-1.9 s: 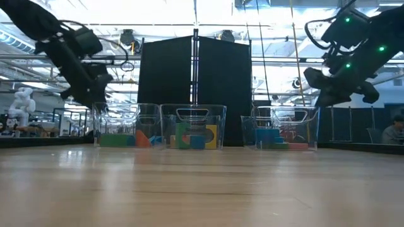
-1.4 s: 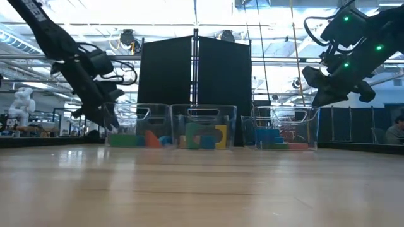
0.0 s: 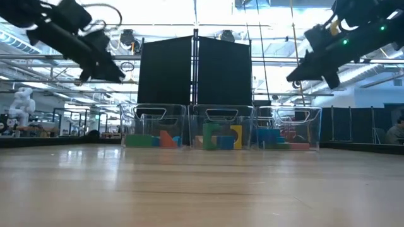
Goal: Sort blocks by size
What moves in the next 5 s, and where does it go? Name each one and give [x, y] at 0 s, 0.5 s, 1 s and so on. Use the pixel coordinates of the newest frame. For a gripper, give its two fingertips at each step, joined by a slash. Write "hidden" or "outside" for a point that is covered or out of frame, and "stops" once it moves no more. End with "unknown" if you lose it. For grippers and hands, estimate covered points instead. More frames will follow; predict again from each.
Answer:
robot's left gripper: [120, 81]/[123, 77] [126, 44]/[125, 37] [128, 31]/[124, 23] [134, 21]/[129, 11] [157, 28]/[153, 18] [172, 11]/[171, 3] [160, 10]/[160, 9] [132, 9]/[132, 9] [123, 33]/[123, 33] [129, 24]/[129, 24] [124, 28]/[124, 28]
robot's right gripper: [288, 80]/[288, 80] [280, 57]/[280, 57] [278, 40]/[278, 40] [269, 41]/[269, 41] [277, 33]/[277, 33] [296, 18]/[296, 18] [322, 3]/[322, 3] outside [325, 11]/[325, 11] [314, 1]/[314, 1] [322, 8]/[322, 8]

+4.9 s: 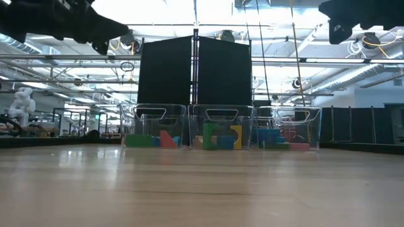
robot's left gripper: [127, 29]/[127, 29] [112, 37]/[112, 37] [109, 45]/[109, 45] [108, 51]/[108, 51] [108, 62]/[108, 62] [101, 55]/[101, 55] [96, 53]/[96, 53] [97, 53]/[97, 53] [99, 58]/[99, 58] [100, 66]/[100, 66] [100, 77]/[100, 77]
robot's right gripper: [320, 7]/[320, 7] [323, 23]/[323, 23] [320, 40]/[320, 40] [320, 51]/[320, 51] [316, 53]/[316, 53] [316, 55]/[316, 55] [315, 54]/[315, 54] [322, 46]/[322, 46] [323, 55]/[323, 55] [320, 66]/[320, 66] [323, 66]/[323, 66]

